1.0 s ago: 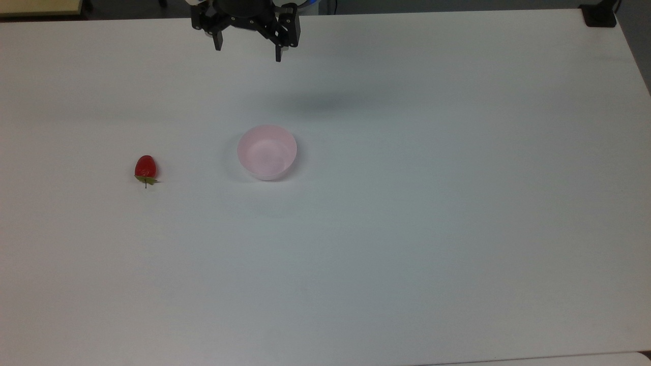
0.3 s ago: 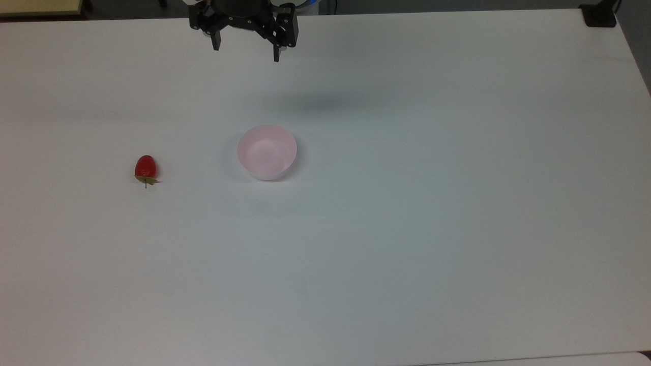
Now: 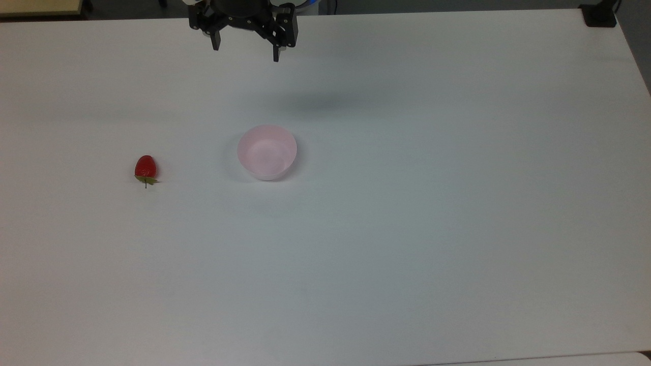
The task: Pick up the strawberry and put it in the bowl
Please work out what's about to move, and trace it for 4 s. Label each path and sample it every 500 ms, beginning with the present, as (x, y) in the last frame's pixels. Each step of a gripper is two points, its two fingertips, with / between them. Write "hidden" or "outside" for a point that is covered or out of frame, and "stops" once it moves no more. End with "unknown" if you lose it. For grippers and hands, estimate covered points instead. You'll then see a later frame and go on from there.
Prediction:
red strawberry: (146, 170) (146, 170) (146, 170) (146, 170) (148, 170) (151, 171) (194, 139) (251, 134) (255, 147)
gripper: (219, 46)/(273, 57) (197, 60)/(251, 68) (132, 89)/(183, 95) (110, 132)/(156, 138) (128, 165)/(164, 169) (144, 175)/(164, 176) (181, 144)/(203, 144) (241, 138)/(262, 140) (245, 143)/(275, 150)

